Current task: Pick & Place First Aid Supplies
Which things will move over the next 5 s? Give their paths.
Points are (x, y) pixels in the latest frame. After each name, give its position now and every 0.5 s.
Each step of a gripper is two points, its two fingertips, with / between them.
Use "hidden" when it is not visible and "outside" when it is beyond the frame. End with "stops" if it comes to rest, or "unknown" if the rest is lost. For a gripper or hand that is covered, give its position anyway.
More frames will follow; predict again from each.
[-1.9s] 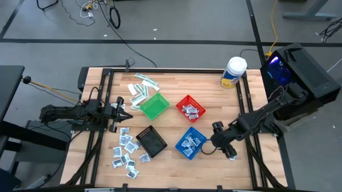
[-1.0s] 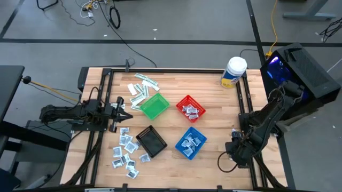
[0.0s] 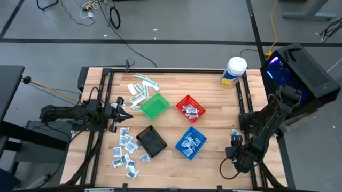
robot's right gripper: (233, 163)/(232, 150) (232, 162)/(231, 149) (231, 163)/(230, 150) (231, 162)/(231, 151) (232, 161)/(231, 153) (232, 162)/(231, 154) (222, 163)/(220, 155) (203, 153)/(202, 145) (193, 141)/(193, 134) (191, 142)/(191, 135) (192, 146)/(192, 138)

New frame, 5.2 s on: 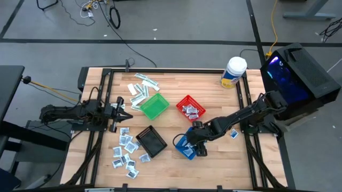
robot's right gripper: (193, 148)/(191, 137) (195, 140)/(193, 127) (212, 138)/(210, 126) (221, 138)/(219, 126) (232, 138)/(231, 126) (234, 137)/(234, 126) (231, 138)/(231, 127) (233, 138)/(233, 127) (231, 137)/(232, 129) (228, 137)/(229, 129) (233, 139)/(233, 128)

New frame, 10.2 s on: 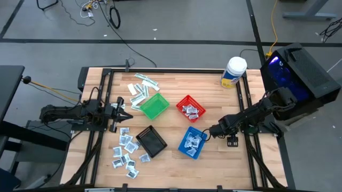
small blue-white wipe packet: hidden hidden hidden hidden hidden hidden (202, 136) (197, 138) (195, 140) stops
robot's right gripper: (232, 139)/(232, 130) (232, 138)/(232, 131) (233, 138)/(233, 131) (232, 138)/(232, 131) (234, 136)/(234, 129) (221, 135)/(220, 127) (202, 139)/(200, 130) (196, 142)/(193, 134) (195, 143)/(193, 134) (193, 145)/(190, 133) (182, 133)/(182, 126)

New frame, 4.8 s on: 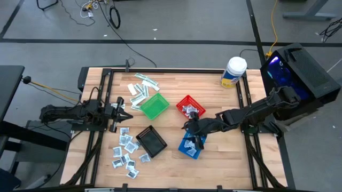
robot's right gripper: (183, 139)/(182, 129) (184, 117)/(184, 113) (186, 110)/(186, 110) (198, 112)/(198, 111) (206, 114)/(206, 114) (208, 116)/(208, 116) (211, 116)/(211, 115) (213, 115)/(213, 115) stops

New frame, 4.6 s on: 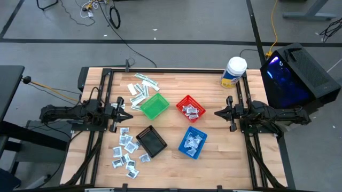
robot's left gripper: (133, 116)/(133, 117) (133, 116)/(133, 117) (133, 116)/(133, 117) (132, 117)/(132, 118) (125, 111)/(124, 111) (116, 106)/(116, 106) (111, 101)/(111, 101) (116, 96)/(113, 100) (122, 95)/(115, 106) (126, 96)/(121, 109) (132, 102)/(129, 114)

